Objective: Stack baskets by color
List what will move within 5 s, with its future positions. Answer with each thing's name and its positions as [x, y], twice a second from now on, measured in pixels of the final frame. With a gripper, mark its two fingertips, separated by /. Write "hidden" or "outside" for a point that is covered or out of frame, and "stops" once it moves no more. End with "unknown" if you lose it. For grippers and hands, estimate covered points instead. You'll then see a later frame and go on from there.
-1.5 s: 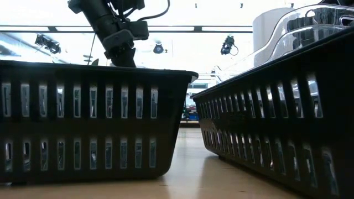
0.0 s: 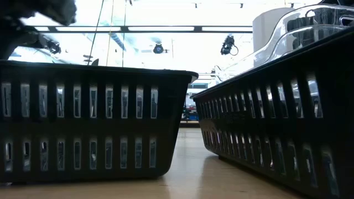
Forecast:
black slotted plastic basket: [88, 121] [88, 121] [88, 121] [88, 121] [88, 121] [88, 121] [88, 121] [74, 121] [74, 121] [79, 121] [79, 121]
black slotted plastic basket: hidden hidden hidden hidden [75, 4] [119, 11] [97, 25] [73, 110] [76, 109] stops
robot's left gripper: outside outside outside outside [61, 12]/[60, 11] [128, 33]/[128, 32] [117, 61]/[117, 60] [108, 82]/[106, 79] [150, 74]/[150, 65] [159, 71]/[159, 66] [229, 80]/[238, 69]

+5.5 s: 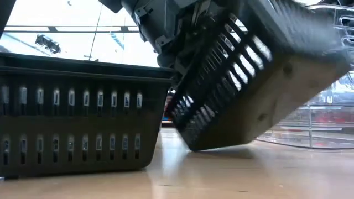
black slotted plastic basket: [79, 121] [79, 121] [79, 121] [76, 120] [63, 119] [61, 119] [61, 119] [64, 120] stops
black slotted plastic basket: [79, 109] [79, 109] [79, 109] [76, 109] [63, 108] [61, 108] [61, 108] [64, 108] [66, 106] stops
black slotted plastic basket: [256, 75] [262, 119] [262, 120] [256, 121] [219, 103] [131, 21] [75, 24] [67, 43] [67, 78] [66, 92] [66, 92]
robot's left gripper: [231, 111]/[241, 106] [217, 82]/[222, 79] [191, 108]/[200, 105] [194, 116]/[196, 115] [196, 77]/[197, 77] [150, 32]/[150, 31] [122, 30]/[121, 29] [115, 42]/[114, 41] [121, 56]/[111, 51] [126, 62]/[112, 61] [101, 74]/[96, 74]

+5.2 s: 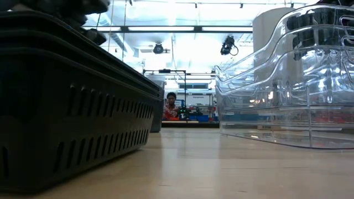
robot's left gripper: [96, 73]/[94, 72] [92, 65]/[91, 65] [83, 60]/[83, 60] [79, 59]/[79, 59] [77, 49]/[77, 49] [75, 48]/[74, 47] [76, 44]/[75, 43] stops

